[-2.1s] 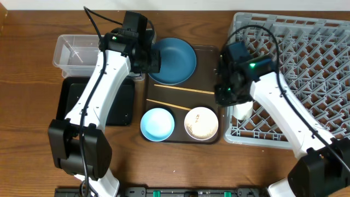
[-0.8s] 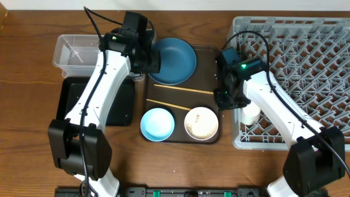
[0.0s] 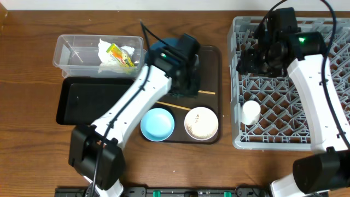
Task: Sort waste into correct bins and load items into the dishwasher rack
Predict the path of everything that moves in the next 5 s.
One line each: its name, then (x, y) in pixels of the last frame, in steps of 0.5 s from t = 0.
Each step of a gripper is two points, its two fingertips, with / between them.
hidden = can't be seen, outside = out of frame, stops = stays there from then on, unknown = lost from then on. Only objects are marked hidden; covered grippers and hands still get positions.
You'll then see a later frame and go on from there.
pale pink bowl: (201, 124) (201, 124) (205, 123) (204, 122) (204, 122) (204, 122) (205, 122) (204, 122) (201, 115) (199, 108) (154, 91)
leftover rice: (201, 125) (201, 125) (205, 124) (205, 124) hidden hidden (205, 124) (204, 124) hidden hidden (154, 95)
robot's left gripper: (187, 91)/(197, 92) (209, 111)/(219, 113) (207, 115)/(216, 115) (208, 115)/(218, 117) (223, 124)/(233, 130) (217, 118)/(228, 123) (215, 117)/(226, 121) (216, 119)/(223, 121) (217, 119)/(218, 119) (215, 112)/(216, 112) (168, 87)/(169, 87)
robot's right gripper: (237, 68)/(254, 70) (256, 66)/(276, 71) (274, 66)/(295, 73) (273, 67)/(295, 73) (273, 68)/(295, 75) stops

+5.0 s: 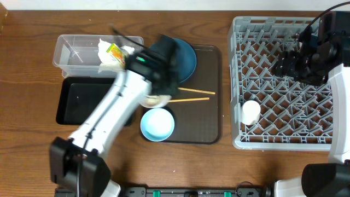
pale pink bowl: (154, 91) (131, 88) (109, 84) (100, 80) (102, 75) (101, 76) (101, 77) (106, 78) (171, 86) (192, 107) (195, 108)
leftover rice: (154, 95) (129, 98) (104, 102) (96, 105) (99, 105) stops
robot's left gripper: (168, 87)/(169, 87) (124, 81)/(125, 81) (100, 75)/(100, 74) (94, 69)/(94, 69) (93, 66)/(93, 65) (93, 65)/(93, 65) (88, 68)/(88, 68) (105, 68)/(105, 67) (185, 84)/(185, 84) (203, 110)/(204, 110) (191, 105)/(205, 108)
robot's right gripper: (273, 70)/(295, 76) (273, 70)/(295, 76) (273, 69)/(295, 75) (272, 70)/(295, 76) (272, 70)/(295, 76) (272, 70)/(295, 76) (272, 70)/(295, 76) (272, 69)/(296, 75) (272, 68)/(296, 74) (272, 68)/(296, 74) (253, 63)/(277, 65)

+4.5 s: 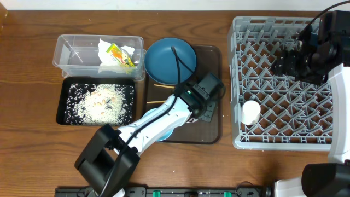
pale pink bowl: (192, 107) (195, 108) (197, 109) (196, 108) (196, 107) (199, 96) hidden (266, 15) (260, 26) (269, 28) (250, 32)
wooden chopstick: (184, 89) (184, 89) (184, 89) (184, 86) (184, 83) stops
wooden chopstick: (178, 101) (178, 100) (178, 99) (180, 94) (181, 89) stops
robot's left gripper: (203, 110)/(204, 110) (191, 105)/(205, 108) (133, 82)/(150, 77) (121, 84)/(142, 77) stops
robot's right gripper: (272, 68)/(296, 74) (253, 63)/(277, 65) (202, 77)/(224, 72) (203, 100)/(213, 97) (207, 102)/(207, 102) (225, 76)/(225, 76) (304, 29)/(304, 29) (280, 15)/(280, 15) (269, 26)/(269, 26) (276, 28)/(276, 28) (251, 48)/(268, 38)

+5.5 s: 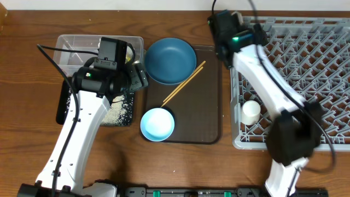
light blue bowl: (157, 125) (157, 125) (157, 125) (159, 124) (178, 96) (235, 68) (277, 65) (265, 72) (256, 82) hidden hidden
robot's left gripper: (120, 85)/(144, 76) (122, 85)/(145, 76) (94, 76)/(117, 62) (73, 81)/(96, 64) stops
robot's right gripper: (238, 47)/(264, 35) (188, 69)/(211, 66) (164, 103)/(180, 101) (168, 115)/(170, 115) (185, 104)/(185, 104) (281, 55)/(281, 55) (287, 64)/(287, 64) (267, 66)/(268, 65) (247, 77)/(264, 63) (224, 44)/(249, 38) (190, 57)/(205, 57)

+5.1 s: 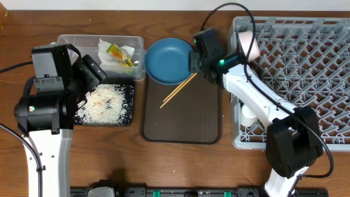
dark blue plate: (171, 61) (171, 64) (172, 73) (195, 63) (290, 29) (317, 29) (321, 33) (313, 34) (308, 36) stops
wooden chopstick: (184, 82) (186, 83) (193, 89) stops
wooden chopstick: (182, 88) (184, 89) (194, 99) (207, 107) (209, 108) stops
robot's right gripper: (191, 61)/(205, 62) (191, 72)/(198, 73) (197, 75)/(197, 75) (214, 52)/(214, 52) (330, 30)/(330, 30) (347, 17)/(347, 17) (339, 19)/(339, 19) (317, 24)/(330, 15) (305, 22)/(332, 8) (267, 25)/(292, 13) (187, 71)/(200, 64)

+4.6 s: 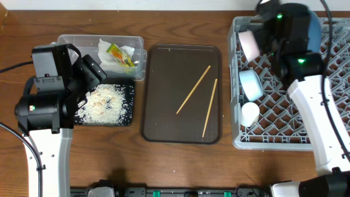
wooden chopstick: (194, 90) (194, 90) (192, 89) (191, 89) (189, 89) (185, 88) stops
wooden chopstick: (209, 108) (209, 108) (209, 108) (209, 108) (209, 108) (211, 99) (231, 56) (247, 66) (262, 76) (272, 84) (273, 85)
robot's right gripper: (250, 28)/(274, 16) (187, 78)/(202, 73) (198, 98)/(211, 98) (204, 110)/(212, 110) (209, 109)/(209, 109) (207, 103)/(207, 103) (246, 56)/(246, 56) (286, 62)/(286, 62) (274, 69)/(287, 68) (222, 45)/(236, 43) (179, 80)/(190, 80)

